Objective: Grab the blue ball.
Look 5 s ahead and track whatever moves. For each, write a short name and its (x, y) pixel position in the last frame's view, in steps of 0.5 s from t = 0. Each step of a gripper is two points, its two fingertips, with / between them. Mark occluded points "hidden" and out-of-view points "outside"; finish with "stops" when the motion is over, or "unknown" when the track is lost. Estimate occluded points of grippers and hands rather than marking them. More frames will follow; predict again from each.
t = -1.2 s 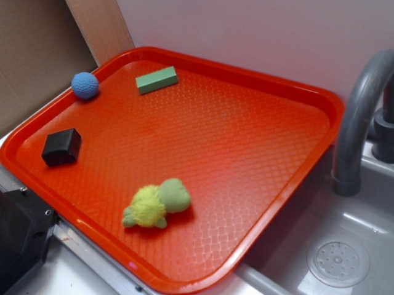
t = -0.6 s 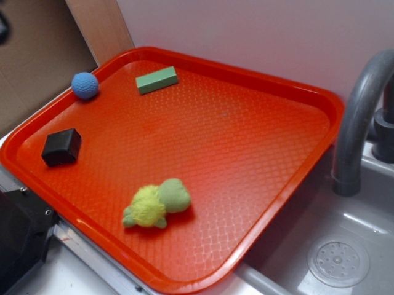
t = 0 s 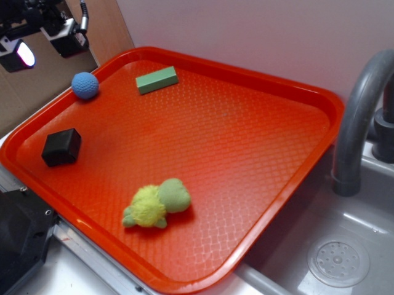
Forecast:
blue dimpled ball: (85, 85) (85, 85) (85, 85) (85, 85) (85, 85) (86, 85) (88, 88) (91, 95) (91, 99) (90, 99) (84, 102)
robot's right gripper: (34, 61)/(77, 49) (35, 61)/(77, 48) (63, 74)/(101, 60) (71, 74)/(107, 57) (69, 77)/(103, 59) (61, 82)/(95, 67) (63, 89)/(99, 78) (78, 97)/(104, 89) (83, 96)/(105, 91) (84, 96)/(105, 91) (77, 91)/(100, 86)

